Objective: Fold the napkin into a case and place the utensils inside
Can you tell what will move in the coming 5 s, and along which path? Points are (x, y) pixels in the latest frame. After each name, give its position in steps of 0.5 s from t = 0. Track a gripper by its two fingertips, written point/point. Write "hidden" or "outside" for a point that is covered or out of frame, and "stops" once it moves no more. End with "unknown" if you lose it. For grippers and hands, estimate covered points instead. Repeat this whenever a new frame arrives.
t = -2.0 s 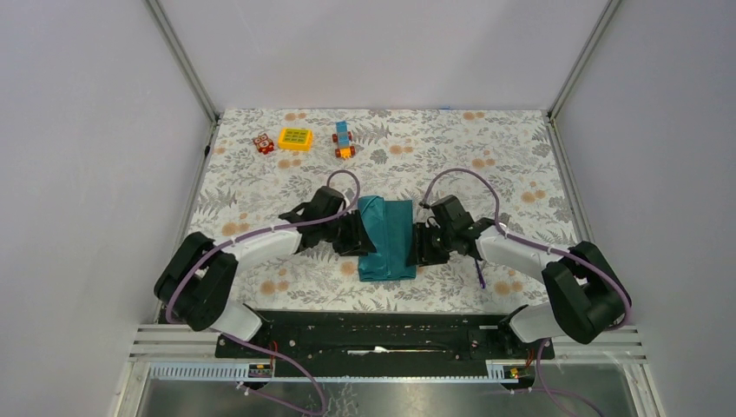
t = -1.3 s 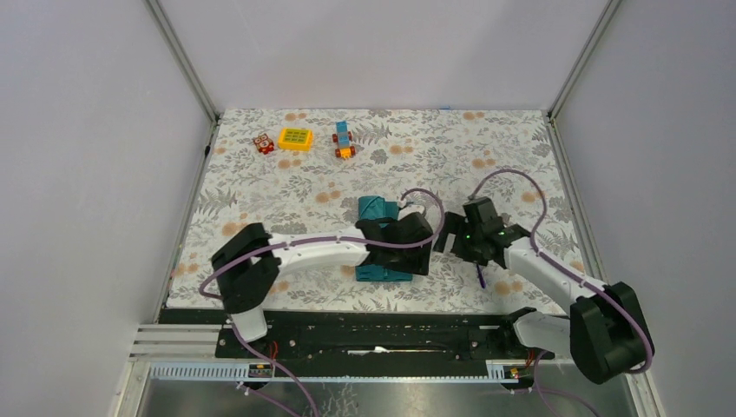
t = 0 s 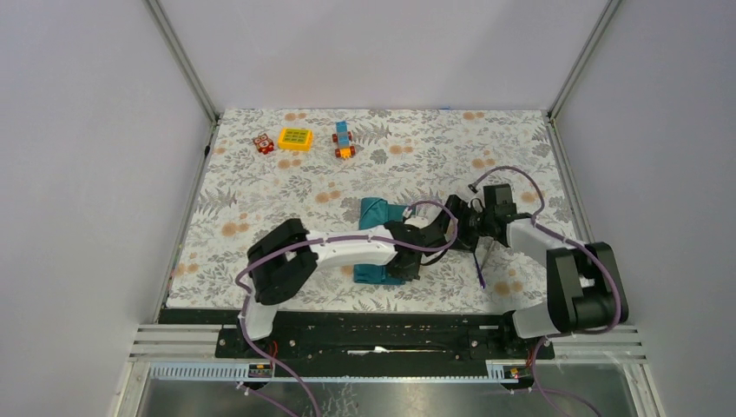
robot's left gripper: (404, 277)/(404, 277) (406, 273)/(406, 273) (407, 274)/(407, 274) (405, 274)/(405, 274) (412, 278)/(412, 278) (395, 277)/(409, 278) (387, 234)/(387, 234) (390, 231)/(390, 231) (391, 230)/(391, 230) (375, 234)/(376, 234) (373, 238)/(373, 238)
robot's right gripper: (425, 232)/(444, 245) (407, 226)/(421, 241) (405, 222)/(416, 236) (409, 226)/(412, 230) (412, 227)/(412, 227) (415, 225)/(415, 225) (413, 224)/(413, 224) (403, 219)/(403, 219) (390, 225)/(390, 225) (387, 223)/(387, 223) (374, 224)/(374, 224)

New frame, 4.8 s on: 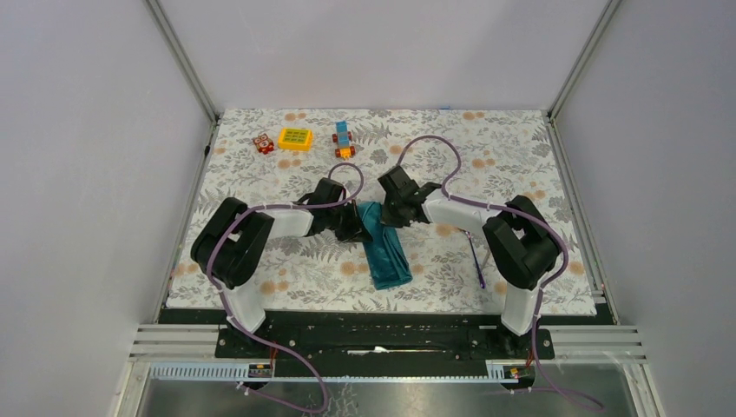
robot's left gripper: (372, 239)/(372, 239) (373, 238)/(373, 238) (357, 235)/(367, 232) (365, 245)/(369, 243) (370, 246)/(370, 246) stops
robot's right gripper: (384, 223)/(384, 223) (371, 227)/(371, 227) (370, 227)/(370, 227) (368, 229)/(368, 229) (366, 230)/(366, 230) (365, 229)/(365, 229) (366, 228)/(366, 228) (366, 224)/(374, 225) (376, 209)/(392, 215) (376, 213)/(387, 219) (377, 213)/(383, 216)

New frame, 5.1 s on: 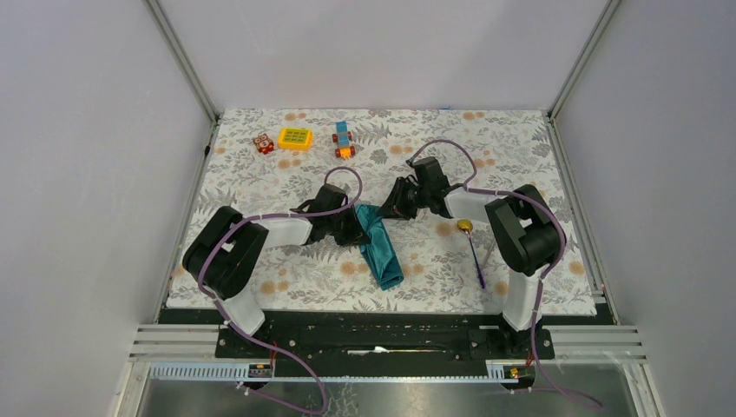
robot's left gripper: (370, 241)/(370, 241) (364, 242)/(371, 239) (338, 230)/(356, 222) (348, 212)/(355, 211) (348, 220)/(355, 220) (348, 216)/(355, 216) (344, 221)/(351, 221) (326, 223)/(353, 220) (330, 211)/(347, 209) (345, 219)/(354, 219) (347, 220)/(351, 220)
robot's right gripper: (378, 213)/(381, 215) (378, 213)/(378, 213) (373, 213)/(373, 213) (370, 214)/(370, 214) (366, 215)/(366, 215) (359, 218)/(359, 218) stops

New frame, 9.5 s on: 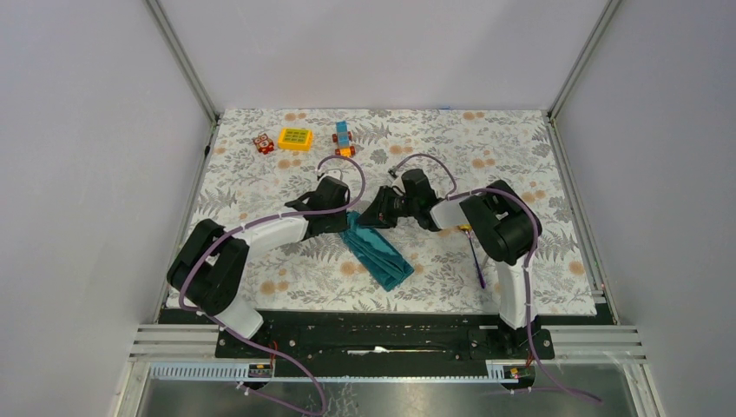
teal cloth napkin: (376, 251) (373, 249) (371, 247) (369, 247) (370, 247) (370, 248) (365, 246) (361, 244) stops
robot's left gripper: (344, 225)/(344, 225) (344, 224)/(344, 224) (344, 223)/(344, 223) (338, 223)/(338, 223) (339, 224)/(339, 224) (339, 224)/(339, 224) (336, 224)/(336, 224) (327, 228)/(327, 228) (326, 228)/(326, 228) (323, 235)/(323, 235) (303, 231)/(312, 227)
robot's right gripper: (357, 221)/(359, 223) (347, 228)/(347, 229) (343, 224)/(344, 225) (342, 223)/(344, 224) (342, 225)/(342, 225) (342, 225)/(342, 225) (331, 225)/(331, 225) (333, 229)/(334, 229) (328, 225)/(328, 225) (320, 233)/(320, 233) (322, 239)/(322, 239)

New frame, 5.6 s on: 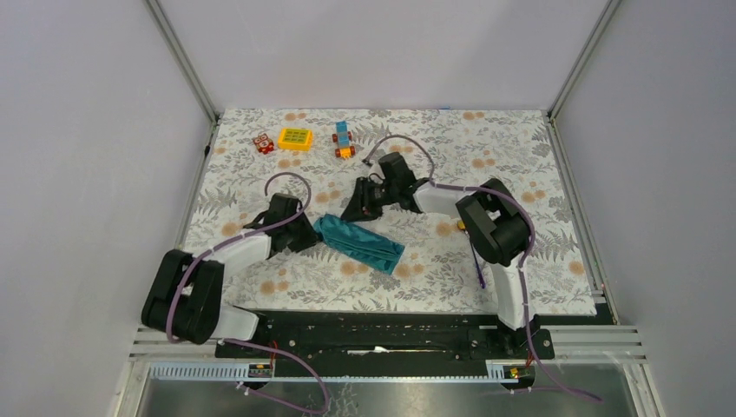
robot's left gripper: (315, 242)/(320, 239) (334, 216)/(340, 213) (327, 225)/(337, 220) (337, 214)/(343, 211) (342, 213)/(348, 210) (338, 209)/(343, 206) (344, 213)/(348, 211) (340, 209)/(347, 205) (342, 223)/(348, 219) stops
robot's right gripper: (342, 218)/(347, 220) (375, 225)/(381, 226) (371, 207)/(379, 208) (364, 214)/(364, 214) (353, 213)/(353, 213) (354, 213)/(354, 213) (350, 206)/(350, 206) (355, 206)/(360, 208) (359, 229)/(368, 226) (350, 222)/(359, 218) (350, 226)/(356, 223)

